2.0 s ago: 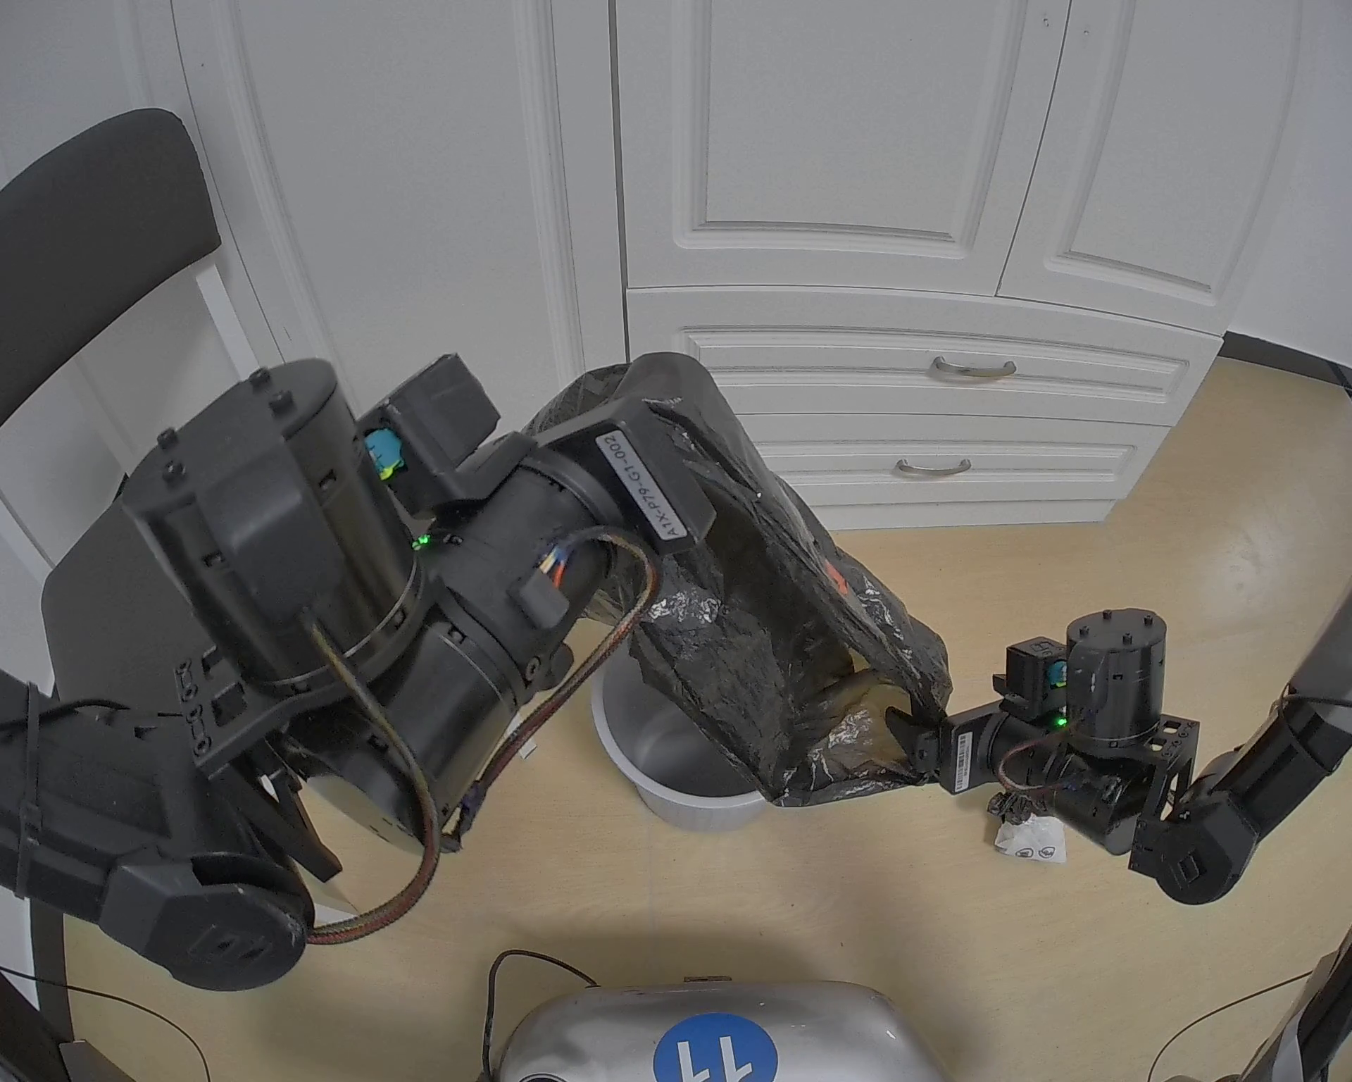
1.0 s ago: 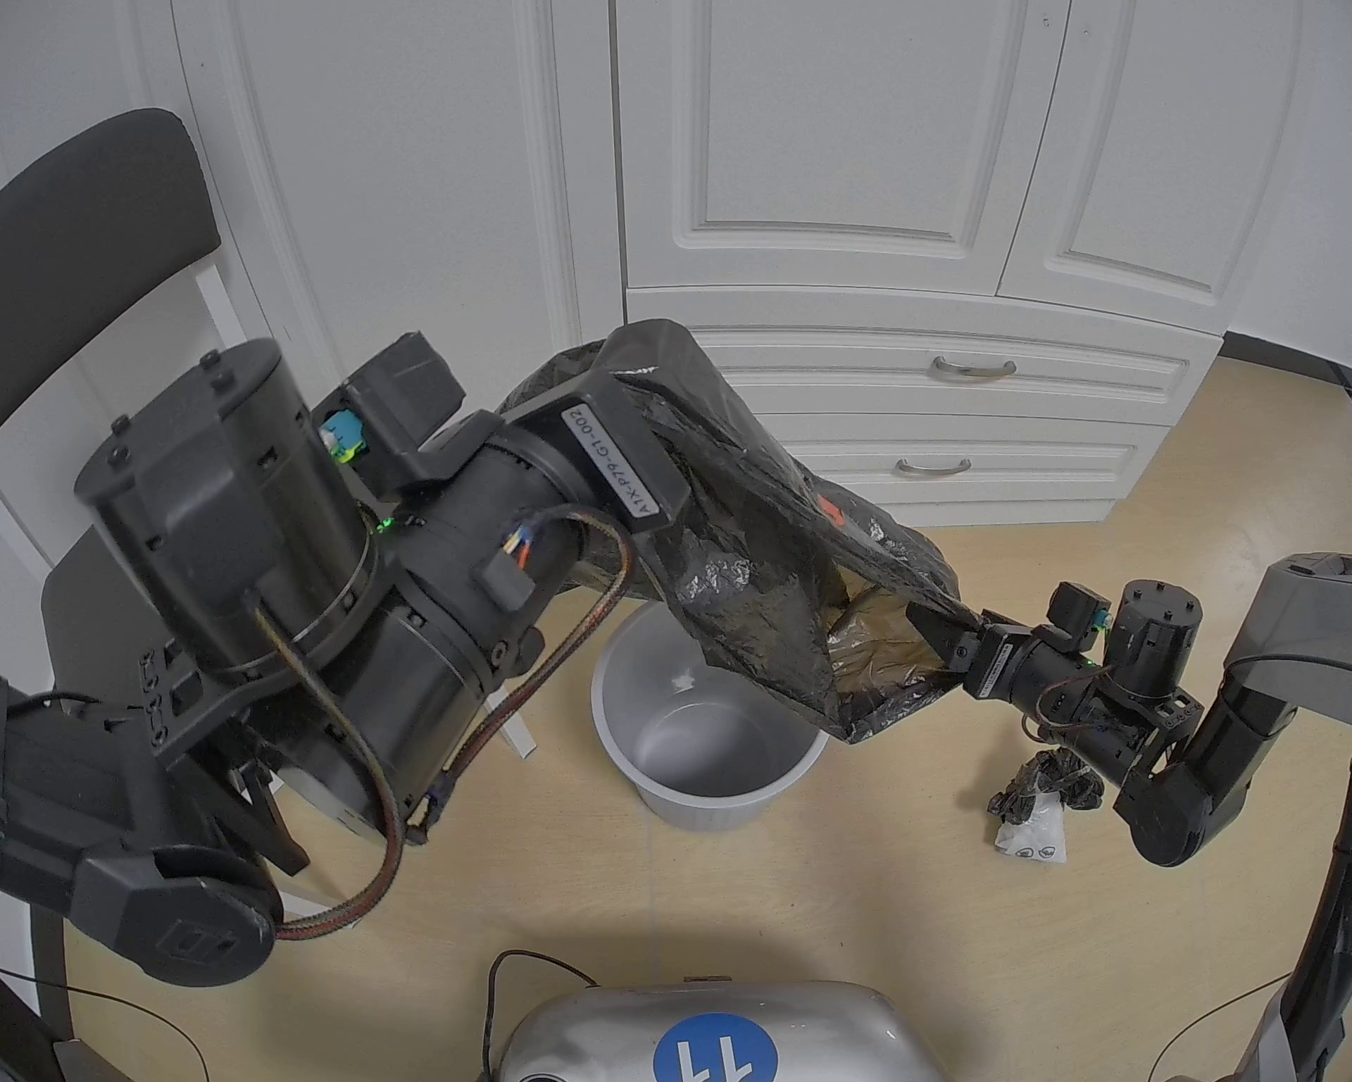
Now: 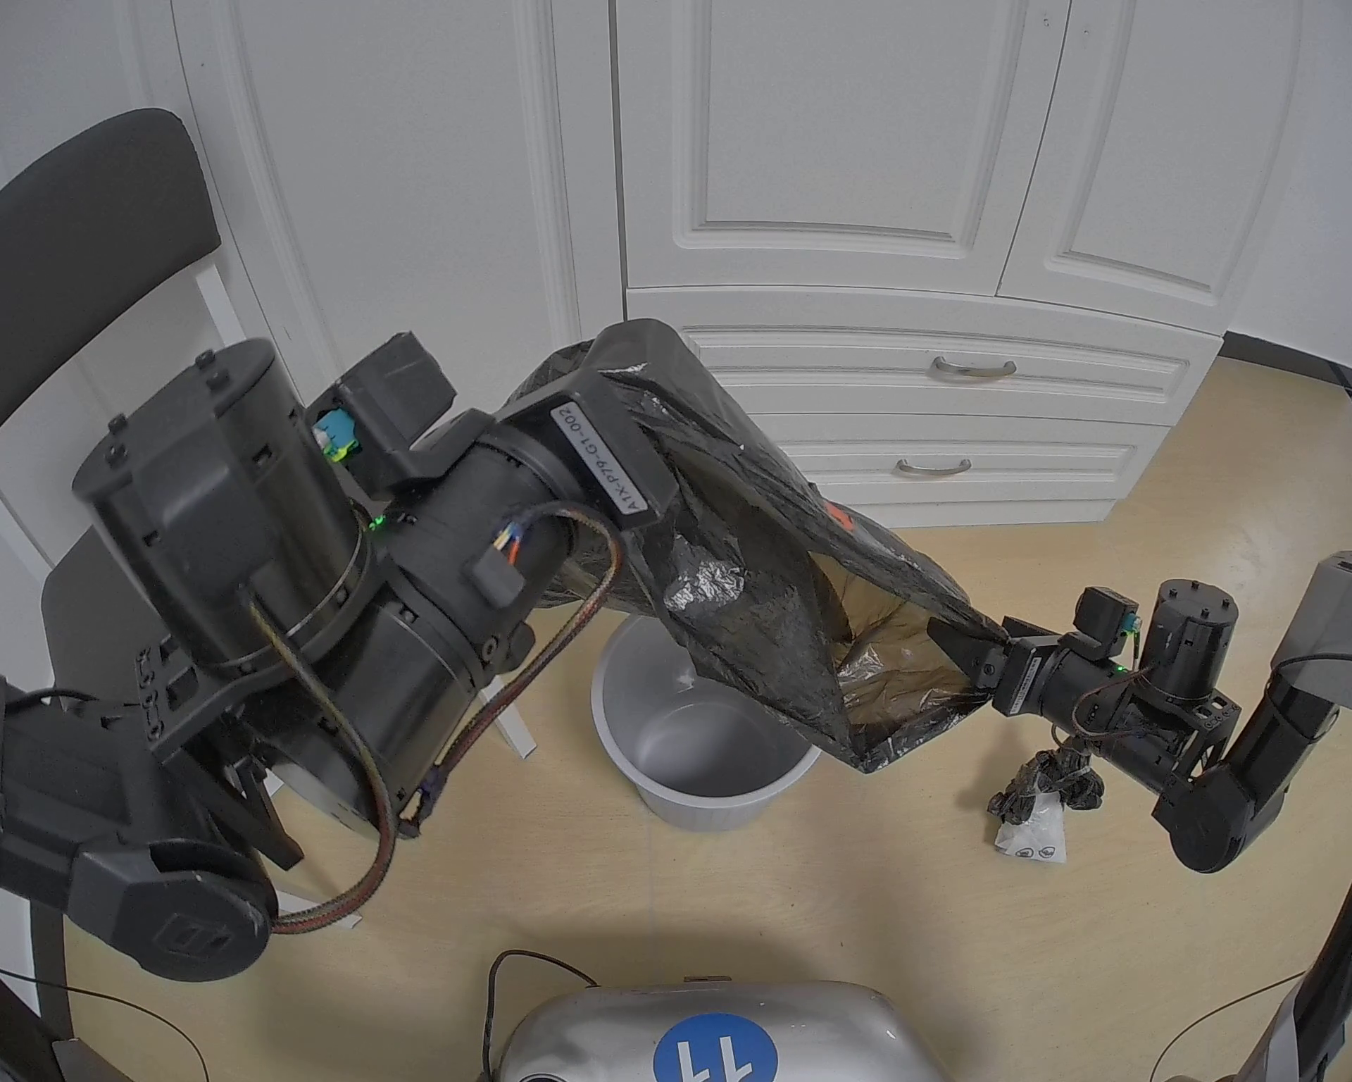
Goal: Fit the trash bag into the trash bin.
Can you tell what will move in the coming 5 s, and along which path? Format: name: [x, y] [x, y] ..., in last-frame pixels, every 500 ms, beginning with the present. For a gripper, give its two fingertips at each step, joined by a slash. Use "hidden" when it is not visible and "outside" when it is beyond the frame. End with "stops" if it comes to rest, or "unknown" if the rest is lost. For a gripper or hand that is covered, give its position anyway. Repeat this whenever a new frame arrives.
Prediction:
black trash bag: [739, 539] [750, 545] [771, 566] [883, 649] [919, 643] [935, 618] [924, 561] [856, 501] [840, 469] [859, 511] [883, 628]
robot's left gripper: [616, 377]/[625, 374] [612, 377]/[621, 373] [626, 403]/[635, 400] [738, 587]/[748, 587] [755, 593]/[763, 593] [740, 489]/[747, 487] [735, 396]/[743, 394] [687, 318]/[694, 315] [665, 299]/[672, 296] [704, 375]/[711, 373] [728, 531]/[735, 530]
robot's right gripper: [933, 626]/[1004, 624] [955, 634]/[1021, 626] [1010, 612]/[1014, 611] [1101, 534]/[1105, 534] [1149, 522]/[1153, 520] [1151, 537]/[1155, 534] [1143, 521]/[1147, 518] [1072, 422]/[1077, 422] [1027, 407]/[1032, 408] [1041, 454]/[1045, 454] [1044, 588]/[1049, 585]

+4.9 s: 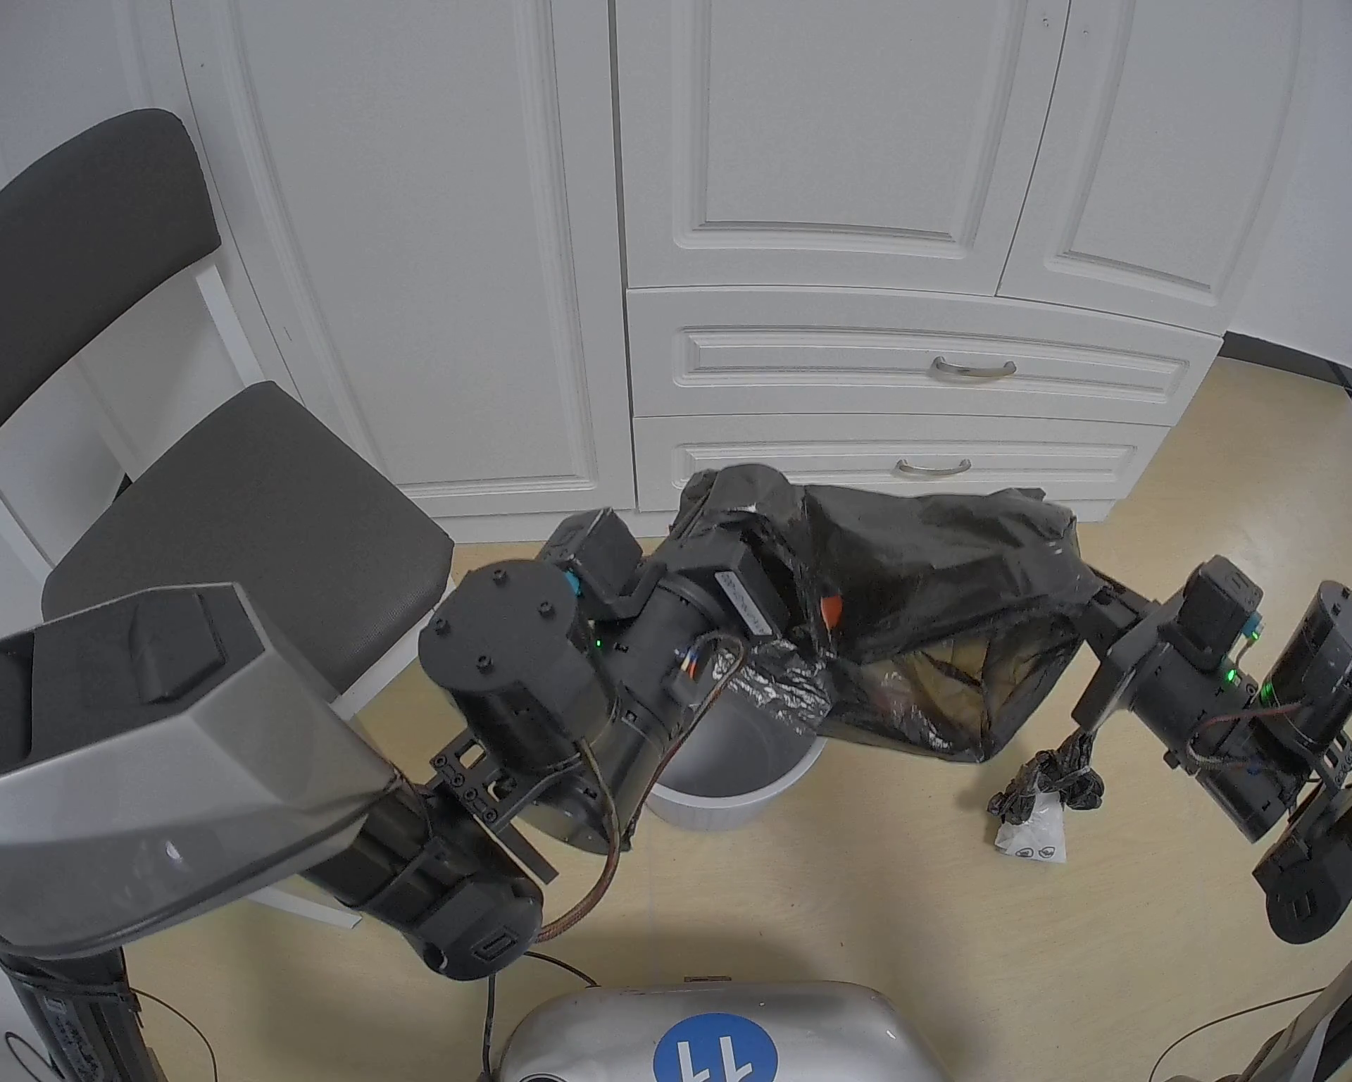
black trash bag: [887, 613] [868, 691] [847, 711] [816, 730] [797, 726] [785, 717] [777, 708] stops
robot's left gripper: [727, 501]/[735, 500] [717, 626]/[724, 627] [653, 683]/[659, 684] [629, 727]/[634, 730] [627, 744]/[632, 747] [637, 758]/[642, 761] [636, 772]/[641, 775] [611, 771]/[678, 803] [602, 774]/[693, 816] [605, 769]/[695, 801] [623, 782]/[713, 817]
robot's right gripper: [1044, 562]/[1049, 559] [1028, 653]/[1033, 648] [1013, 672]/[1018, 668] [982, 694]/[987, 690] [887, 696]/[892, 693] [749, 722]/[755, 719] [685, 694]/[691, 692] [668, 686]/[674, 686] [665, 679]/[671, 679] [679, 672]/[684, 672] [659, 681]/[664, 681]

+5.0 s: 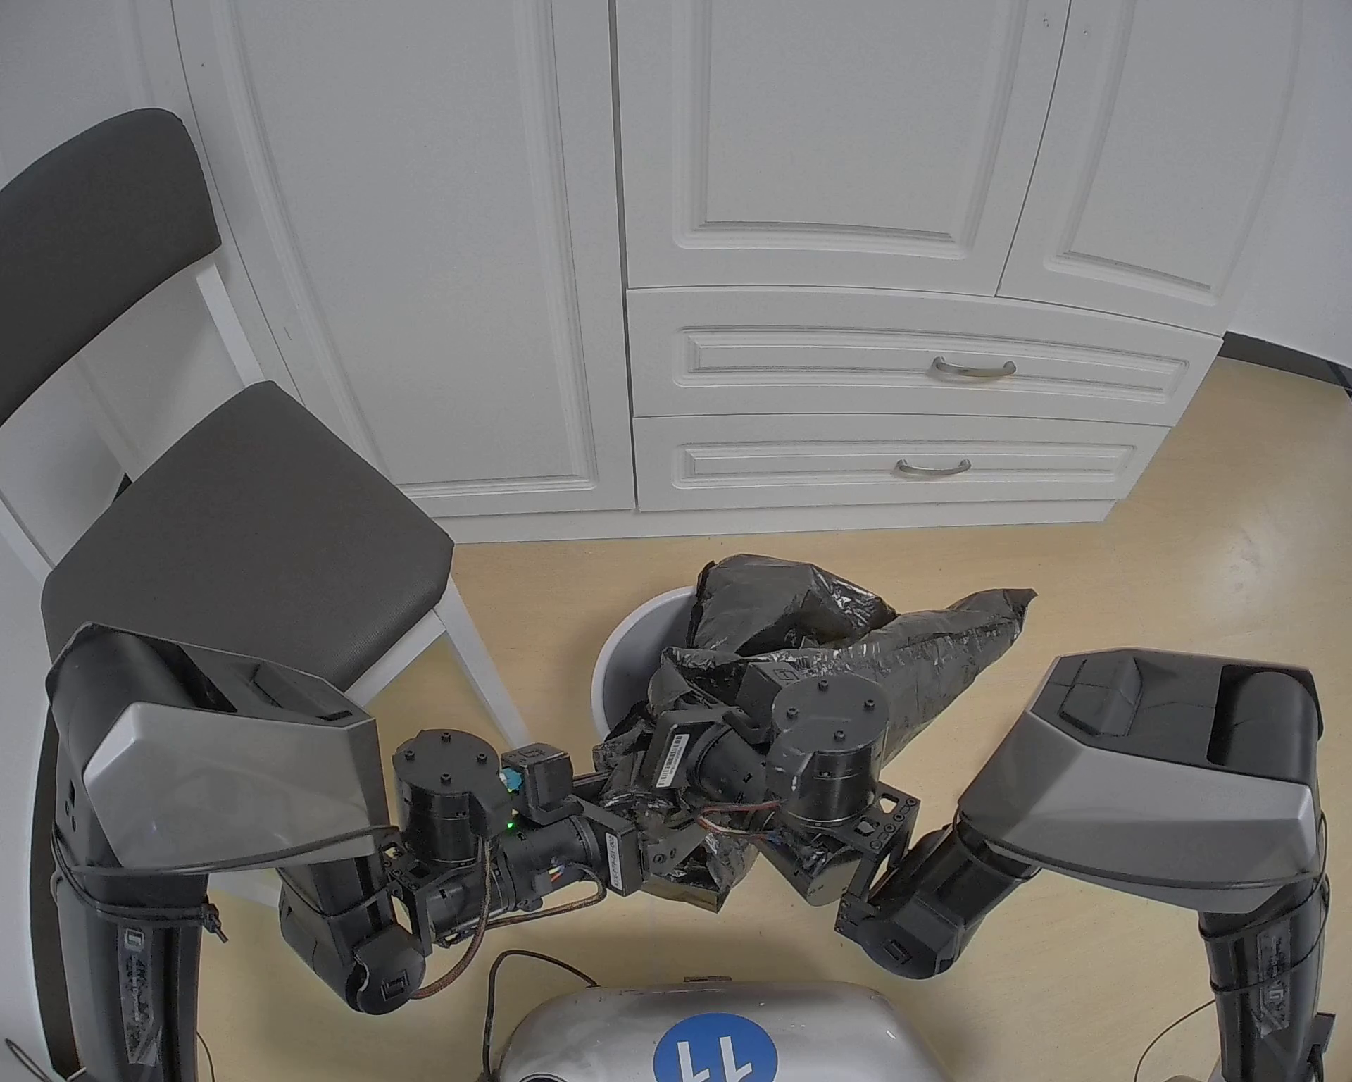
black trash bag: [777, 706] [775, 704] [775, 702] [771, 702] [750, 700] [734, 668] [726, 590] [719, 512] [694, 471] [686, 602] [729, 688]
robot's left gripper: [623, 782]/[713, 817] [627, 786]/[715, 820] [665, 802]/[672, 805] [665, 798]/[670, 800] [654, 780]/[659, 782] [626, 707]/[631, 708] [613, 624]/[619, 626] [628, 516]/[635, 515] [628, 450]/[634, 446] [643, 623]/[649, 626] [664, 674]/[670, 679]
robot's right gripper: [659, 681]/[664, 681] [653, 681]/[659, 681] [656, 679]/[661, 679] [614, 673]/[721, 669] [667, 664]/[785, 641] [781, 616]/[866, 594] [941, 527]/[947, 526] [981, 514]/[986, 513] [1002, 493]/[1008, 492] [1025, 481]/[1030, 481] [1023, 492]/[1029, 492]

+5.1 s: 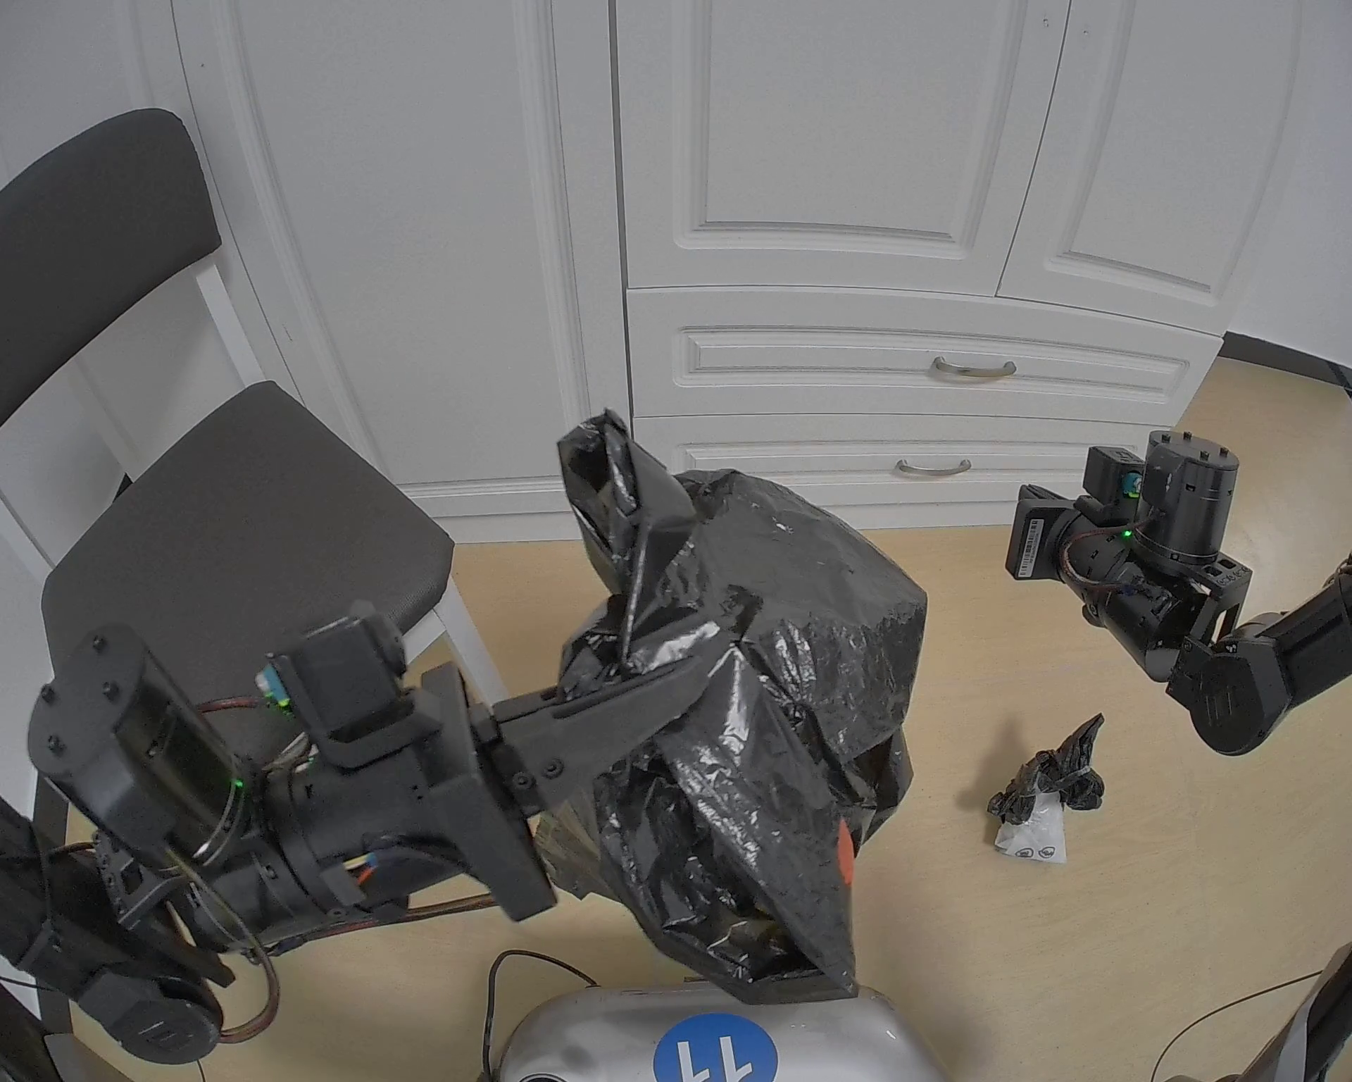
black trash bag: [739, 702] [780, 648] [802, 609] [745, 629] [698, 631] [652, 651] [626, 678] [637, 686] [659, 689] [678, 685] [691, 664]
robot's left gripper: [692, 675]/[697, 679] [761, 574]/[768, 577] [793, 618]/[799, 621] [680, 637]/[685, 637] [613, 640]/[617, 640] [552, 640]/[556, 640] [547, 639]/[551, 640] [583, 651]/[587, 652] [624, 672]/[628, 673] [643, 664]/[648, 664] [663, 612]/[668, 611]
robot's right gripper: [1025, 492]/[1030, 492] [1028, 502]/[1033, 502] [1010, 488]/[1015, 489] [990, 510]/[994, 511] [920, 543]/[924, 544] [739, 598]/[743, 600] [667, 687]/[672, 688] [694, 681]/[698, 682] [724, 638]/[728, 640] [760, 609]/[764, 610] [808, 549]/[812, 550]

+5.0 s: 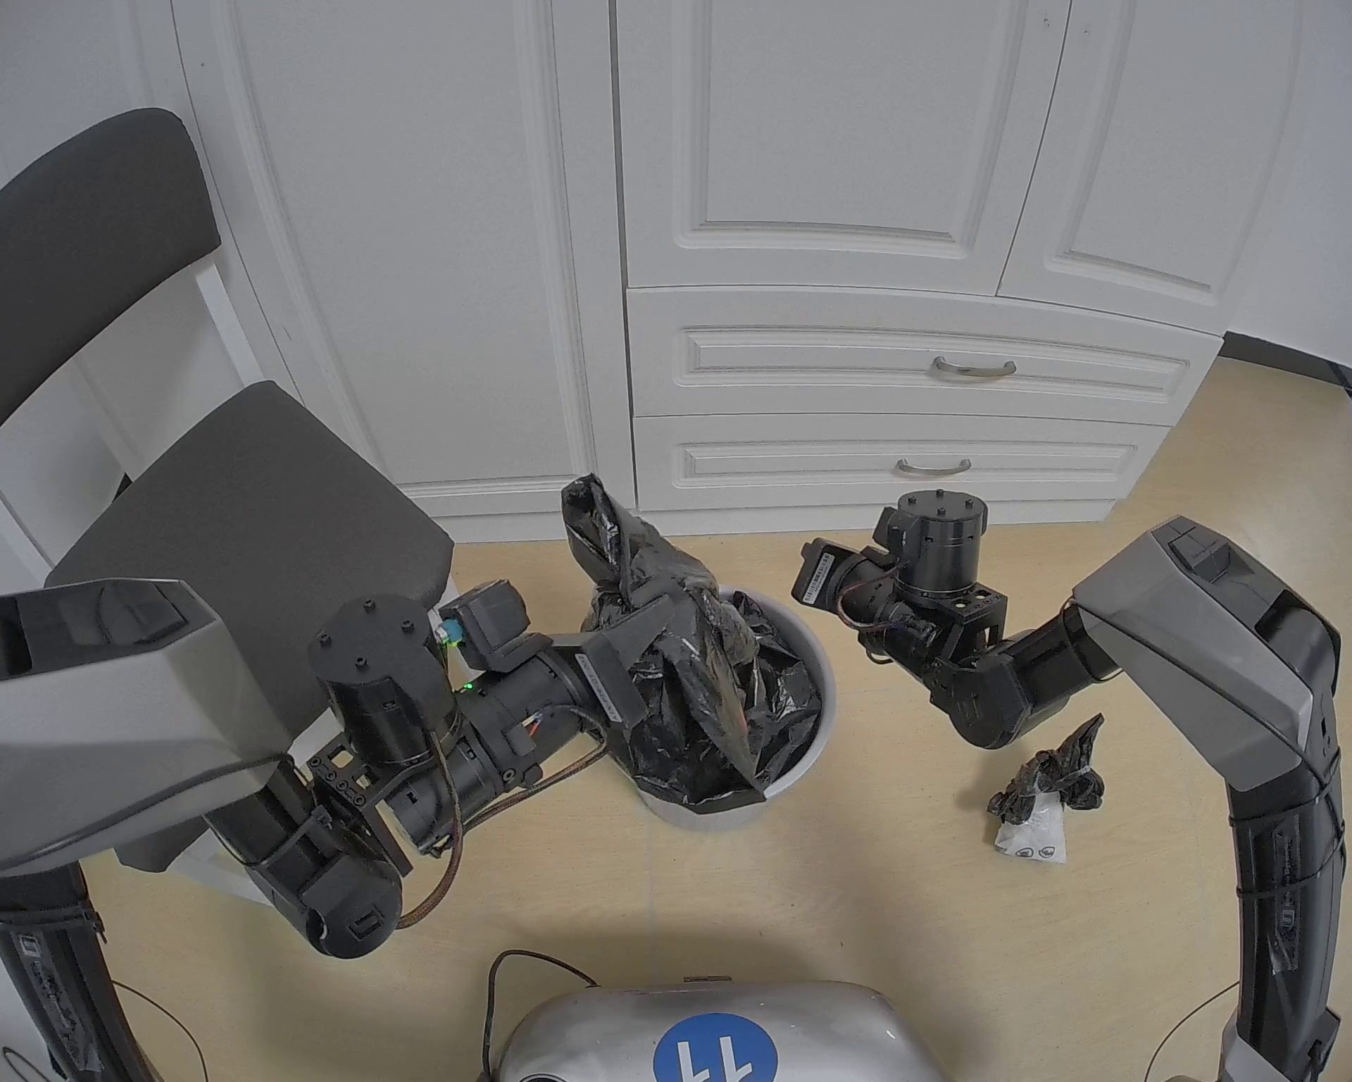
black trash bag: [691, 664] [708, 664] [721, 669] [727, 683] [729, 674] [716, 680] [715, 677] [714, 684] stops
robot's left gripper: [663, 612]/[668, 611] [713, 580]/[718, 579] [747, 587]/[752, 586] [752, 630]/[756, 629] [734, 607]/[739, 606] [700, 610]/[802, 598] [671, 665]/[795, 694] [662, 704]/[783, 757] [534, 630]/[659, 682] [529, 634]/[652, 685] [540, 648]/[659, 698]
robot's right gripper: [808, 549]/[812, 550] [811, 542]/[815, 543] [864, 476]/[868, 478] [868, 466]/[872, 468] [882, 455]/[886, 457] [890, 463]/[895, 464] [863, 514]/[869, 513] [855, 535]/[860, 534] [783, 605]/[789, 604] [720, 643]/[818, 621] [726, 636]/[823, 618]

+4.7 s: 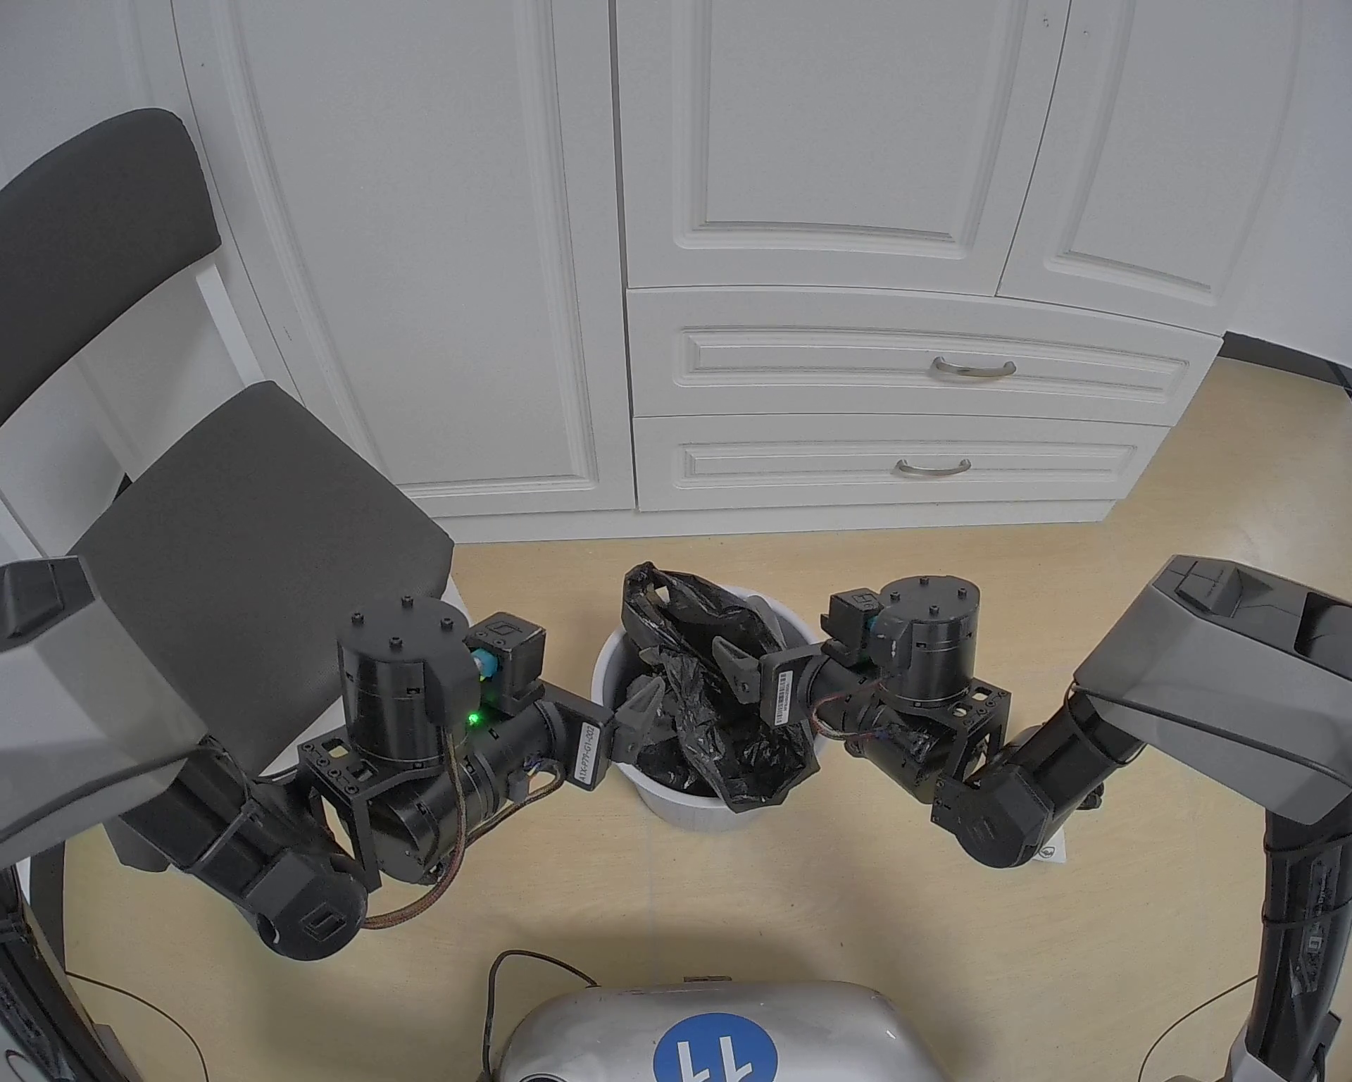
black trash bag: [714, 689] [719, 688] [724, 686] [713, 693] [699, 702] [684, 701] [673, 700] [684, 701] [703, 704] [695, 698] [728, 691]
robot's left gripper: [532, 640]/[654, 691] [543, 653]/[662, 703] [551, 647]/[668, 694] [509, 649]/[620, 686] [540, 644]/[653, 666] [520, 726]/[624, 756] [465, 753]/[557, 788] [502, 708]/[599, 734] [552, 717]/[648, 737] [592, 724]/[599, 725] [628, 680]/[633, 680]
robot's right gripper: [720, 642]/[821, 620] [730, 640]/[820, 624] [782, 614]/[787, 614] [765, 580]/[770, 579] [740, 603]/[746, 602] [748, 596]/[754, 595] [781, 591]/[787, 590] [781, 605]/[787, 604] [780, 607]/[787, 606] [800, 614]/[806, 613] [862, 642]/[868, 642]

